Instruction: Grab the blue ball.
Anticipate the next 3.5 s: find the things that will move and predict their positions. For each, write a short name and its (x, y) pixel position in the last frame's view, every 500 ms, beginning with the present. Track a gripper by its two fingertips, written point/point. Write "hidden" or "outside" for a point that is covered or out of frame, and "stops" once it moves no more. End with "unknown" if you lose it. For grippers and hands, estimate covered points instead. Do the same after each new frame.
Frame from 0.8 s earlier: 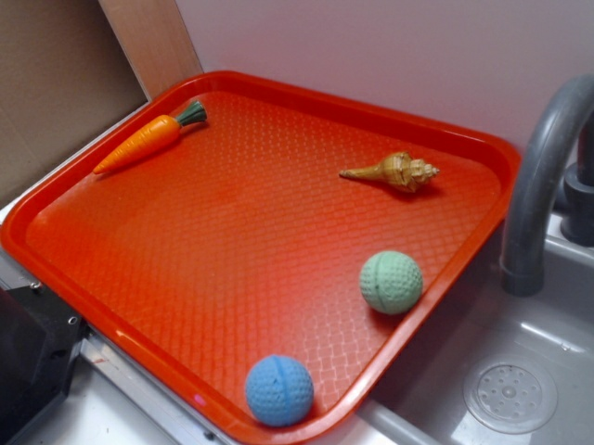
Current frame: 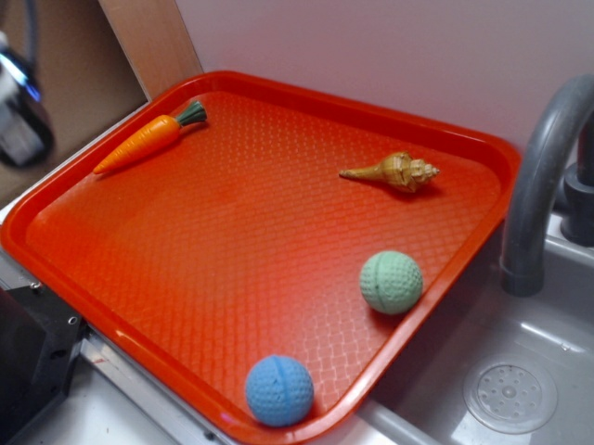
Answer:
black robot gripper: outside outside outside (282, 425)/(302, 350) (267, 435)/(292, 365) (296, 429)/(316, 370) (236, 408)/(260, 350) (178, 313)/(202, 250)

